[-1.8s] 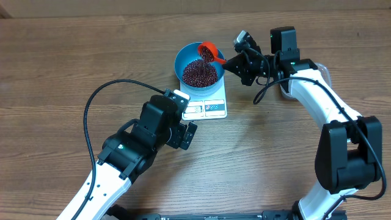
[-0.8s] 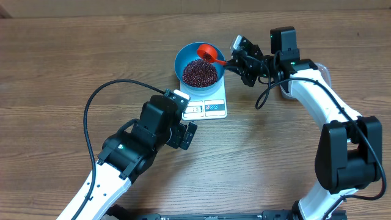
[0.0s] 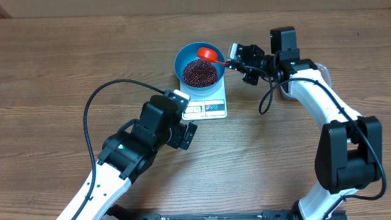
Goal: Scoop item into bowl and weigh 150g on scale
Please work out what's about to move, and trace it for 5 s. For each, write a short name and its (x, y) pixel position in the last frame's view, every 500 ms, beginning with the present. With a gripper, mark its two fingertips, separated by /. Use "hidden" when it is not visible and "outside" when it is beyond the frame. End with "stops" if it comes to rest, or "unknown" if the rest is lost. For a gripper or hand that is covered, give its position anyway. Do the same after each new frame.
red measuring scoop: (209, 56) (221, 49) (275, 46) (309, 70) (302, 76) (296, 82) (299, 83) (305, 82) (308, 79) (304, 67) (277, 58)
robot's right gripper: (227, 64)/(227, 64) (233, 57)/(233, 57) (291, 65)/(291, 65) (310, 88)/(310, 88) (304, 98)/(304, 98) (294, 97)/(294, 97) (296, 96)/(296, 96) (304, 94)/(304, 94) (316, 91)/(316, 91) (312, 81)/(312, 81) (283, 74)/(283, 74)

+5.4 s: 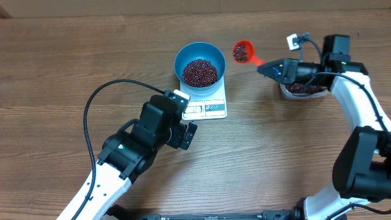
red measuring scoop: (246, 53) (226, 52) (216, 57) (212, 57) stops
robot's right gripper: (257, 69)/(257, 69) (239, 68)/(239, 68) (228, 70)/(228, 70) (227, 70)/(227, 70) stops

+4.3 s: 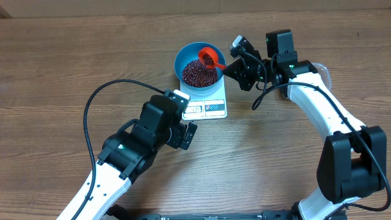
red measuring scoop: (210, 58) (210, 58) (210, 58) (208, 60) (208, 58) (224, 45) (270, 46) (311, 60) (310, 84) (302, 85) (302, 84)
robot's right gripper: (225, 71)/(225, 71) (225, 71)/(225, 71) (225, 71)/(225, 71) (225, 71)/(225, 71) (226, 68)/(226, 68) (234, 59)/(234, 59) (285, 61)/(285, 61) (320, 81)/(320, 81) (310, 99)/(310, 99) (304, 98)/(304, 98) (305, 94)/(305, 94)

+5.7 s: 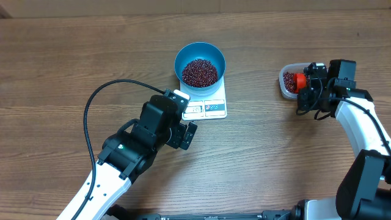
red measuring scoop: (299, 84) (295, 84) (296, 83) (302, 80) (305, 72) (285, 65) (248, 59) (227, 56) (221, 57) (221, 56) (212, 58)
robot's right gripper: (299, 97)/(299, 97) (293, 97)/(293, 97) (299, 95)/(299, 95) (306, 94)/(306, 94) (311, 89)/(311, 89) (294, 81)/(294, 81) (254, 73)/(254, 73) (235, 75)/(235, 75) (233, 73)/(233, 73) (234, 72)/(234, 72) (223, 74)/(223, 74)

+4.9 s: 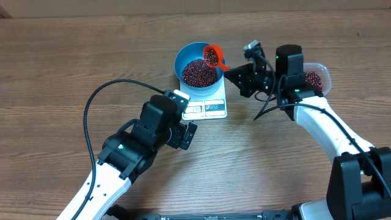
red measuring scoop: (214, 57) (203, 62) (204, 61) (204, 61) (205, 62) (206, 63) (204, 64) (229, 63) (273, 58) (316, 54) (321, 62)
robot's right gripper: (226, 73)/(226, 73) (217, 76)/(217, 76) (218, 76)/(218, 76) (218, 77)/(218, 77) (218, 77)/(218, 77) (219, 78)/(219, 78) (215, 80)/(215, 80) (234, 72)/(234, 72) (285, 65)/(285, 65) (318, 74)/(318, 74) (325, 82)/(325, 82)

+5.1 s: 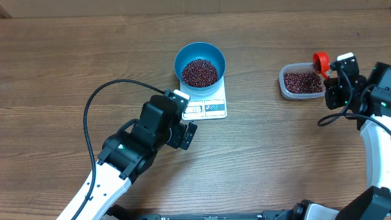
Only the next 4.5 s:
red measuring scoop: (321, 64) (309, 64) (273, 55) (218, 56) (222, 54) (220, 51) (206, 67) (206, 72) stops
robot's right gripper: (326, 82)/(326, 82) (316, 83)/(316, 83) (277, 68)/(277, 68) (229, 75)/(229, 75) (233, 74)/(233, 74) (230, 66)/(230, 66) (218, 78)/(218, 78) (217, 81)/(217, 81) (218, 76)/(218, 76) (220, 81)/(220, 81)

